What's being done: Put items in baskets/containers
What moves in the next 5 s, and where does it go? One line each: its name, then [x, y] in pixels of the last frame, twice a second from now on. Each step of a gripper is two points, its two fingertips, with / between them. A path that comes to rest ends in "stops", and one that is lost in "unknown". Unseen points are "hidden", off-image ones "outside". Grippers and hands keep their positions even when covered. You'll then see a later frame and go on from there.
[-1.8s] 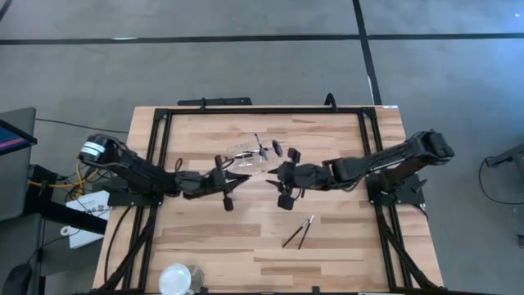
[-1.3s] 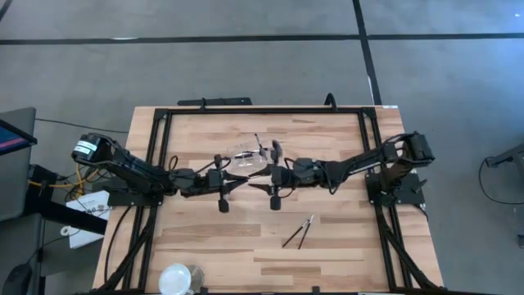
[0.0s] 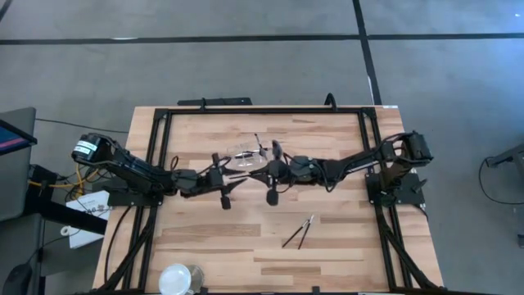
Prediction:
small makeup brush with light handle: [245, 176] [250, 166] [256, 155] [253, 154] [251, 154] stops
robot's left gripper: [246, 173]/[247, 179] [241, 164]/[244, 170] [241, 164]/[244, 170] [241, 164]/[244, 170] [237, 166]/[240, 172] [244, 183]/[245, 189] [260, 193]/[261, 198] [258, 191]/[259, 196] stops
robot's right gripper: [249, 174]/[249, 174] [257, 155]/[257, 155] [261, 143]/[262, 142] [257, 147]/[257, 147] [249, 152]/[251, 149] [251, 159]/[253, 154] [289, 208]/[290, 203] [299, 228]/[299, 223] [300, 226]/[300, 221] [302, 235]/[301, 230] [300, 233]/[300, 228]

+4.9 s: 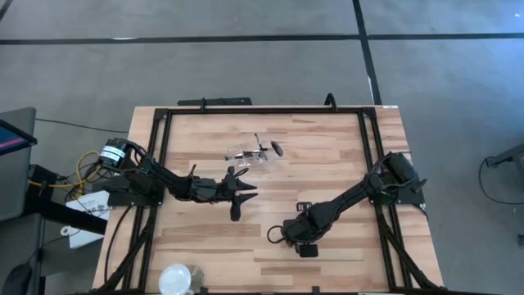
black makeup brush with silver ferrule: [296, 234] [281, 232] [254, 207] [252, 207] [250, 206] [250, 204] [252, 194] [256, 179] [252, 183] [253, 188] [251, 193]
robot's left gripper: [257, 189]/[258, 194] [258, 197]/[258, 202] [254, 204]/[254, 209] [252, 201]/[251, 210] [250, 203]/[250, 208] [250, 205]/[250, 205] [251, 197]/[251, 198] [245, 178]/[245, 179] [242, 181]/[242, 182] [241, 186]/[241, 187] [240, 190]/[240, 191]
robot's right gripper: [301, 235]/[301, 230] [291, 226]/[291, 225] [264, 210]/[264, 210] [264, 209]/[264, 209] [263, 208]/[263, 208] [262, 207]/[262, 207] [264, 206]/[263, 199] [289, 173]/[289, 168] [275, 174]/[276, 170] [260, 192]/[259, 182] [252, 196]/[252, 187]

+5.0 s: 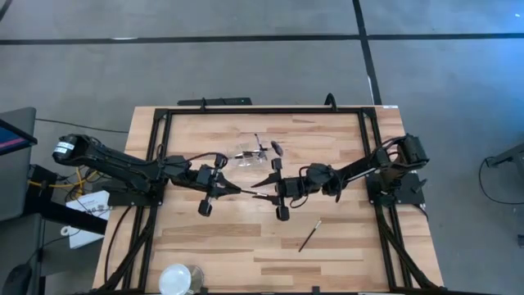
black makeup brush with silver ferrule: [251, 193] [251, 193] [251, 193] [251, 190] [251, 182] [249, 169] [248, 156] stops
robot's left gripper: [240, 190]/[240, 191] [240, 191]/[240, 192] [240, 191]/[240, 192] [241, 187]/[241, 188] [242, 179]/[242, 183] [238, 158]/[241, 167] [238, 155]/[240, 163] stops
robot's right gripper: [252, 196]/[252, 187] [253, 197]/[252, 193] [253, 197]/[252, 193] [253, 193]/[252, 192] [251, 186]/[251, 185] [253, 170]/[253, 170] [250, 152]/[251, 152] [238, 155]/[238, 154] [241, 159]/[243, 153] [293, 198]/[292, 190] [308, 228]/[307, 222]

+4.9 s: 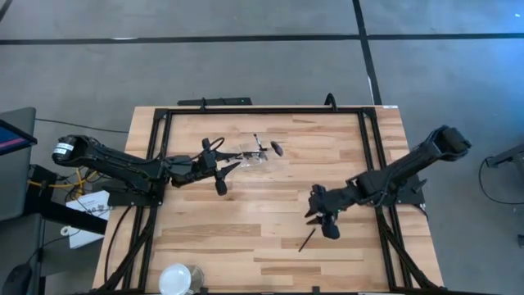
thin black makeup brush: [310, 235] [310, 235] [310, 235] [306, 234] [287, 230] [270, 221] [269, 221] [265, 218] [260, 211] stops
robot's left gripper: [238, 155]/[240, 162] [238, 155]/[240, 162] [238, 155]/[240, 162] [238, 155]/[240, 162] [244, 171]/[245, 178] [252, 195]/[253, 202] [260, 204]/[259, 211] [261, 212]/[261, 219] stops
robot's right gripper: [306, 223]/[305, 217] [316, 239]/[315, 234] [312, 237]/[310, 231] [313, 231]/[312, 227] [287, 225]/[287, 225] [274, 221]/[274, 218] [273, 218]/[273, 215] [267, 214]/[267, 214] [263, 210]/[263, 210] stops

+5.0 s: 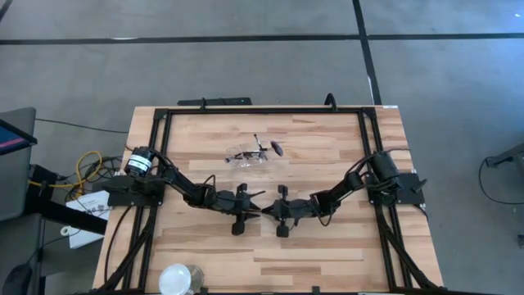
thin black makeup brush: [259, 211] [257, 207] [253, 187] [239, 183] [228, 181] [228, 182] [229, 182] [229, 178] [229, 168] [230, 159] [235, 156]
robot's left gripper: [260, 210]/[260, 216] [261, 210]/[261, 211] [254, 180]/[254, 180] [233, 174]/[233, 175] [232, 181]/[232, 182] [232, 182]/[232, 183] [233, 183]/[233, 183] [233, 179]/[233, 182] [234, 161]/[235, 166] [232, 160]/[233, 164] [233, 168]/[234, 173]
robot's right gripper: [262, 212]/[262, 211] [261, 213]/[261, 210] [285, 182]/[286, 177] [270, 175]/[270, 171] [245, 185]/[243, 174] [241, 187]/[240, 178] [241, 184]/[240, 179] [240, 180]/[240, 179] [236, 168]/[236, 167] [238, 146]/[239, 145] [239, 143]/[239, 142]

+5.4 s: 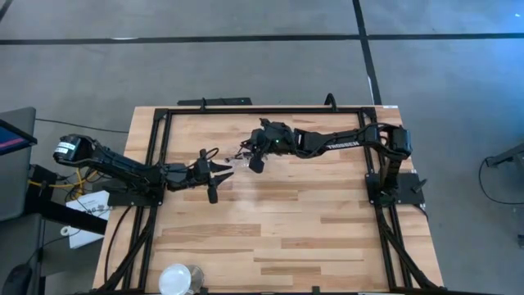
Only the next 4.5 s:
robot's left gripper: [233, 168]/[234, 173] [233, 168]/[234, 173] [233, 168]/[234, 173] [232, 168]/[234, 173] [212, 156]/[213, 162] [195, 153]/[195, 153] [194, 151]/[194, 151] [201, 159]/[201, 159] [205, 164]/[205, 164] [208, 167]/[208, 167]
robot's right gripper: [242, 145]/[242, 144] [243, 147]/[243, 146] [243, 149]/[244, 145] [241, 153]/[243, 146] [275, 158]/[276, 150] [322, 155]/[322, 148] [333, 164]/[333, 157] [328, 167]/[328, 161] stops

